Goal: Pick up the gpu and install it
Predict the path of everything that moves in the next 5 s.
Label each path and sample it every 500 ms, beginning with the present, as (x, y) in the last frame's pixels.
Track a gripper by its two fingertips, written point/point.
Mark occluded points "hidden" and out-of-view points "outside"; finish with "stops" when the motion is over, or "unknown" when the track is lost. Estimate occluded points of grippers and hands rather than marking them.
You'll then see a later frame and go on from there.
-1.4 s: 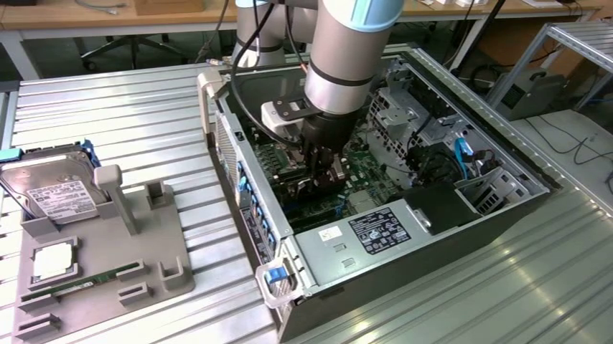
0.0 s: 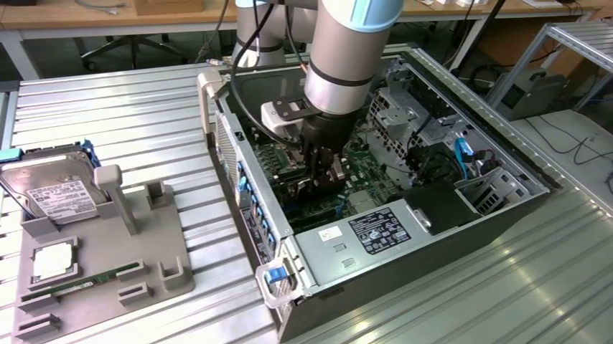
black robot gripper: (310, 189)/(308, 185) (310, 190)/(308, 186) (309, 191)/(307, 187) (311, 193)/(306, 184) (312, 192)/(306, 177) (315, 186)/(306, 165) (318, 174)/(307, 153) (319, 166)/(308, 145) (319, 166)/(308, 145) (318, 166)/(309, 147) (316, 165)/(311, 153)

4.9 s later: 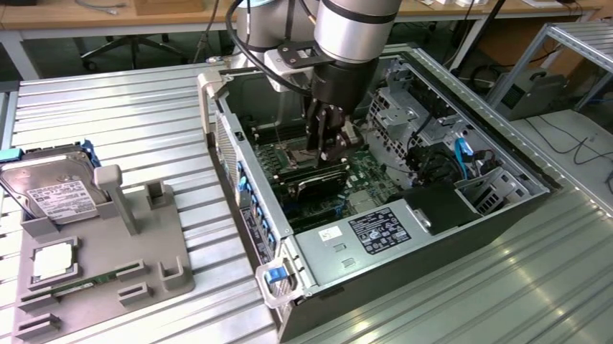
black robot gripper: (316, 165)/(310, 152) (314, 163)/(312, 157) (313, 161)/(312, 159) (313, 161)/(312, 159) (312, 163)/(311, 160) (311, 165)/(310, 162) (309, 166)/(308, 163) (308, 168)/(307, 165) (307, 170)/(307, 167) stops

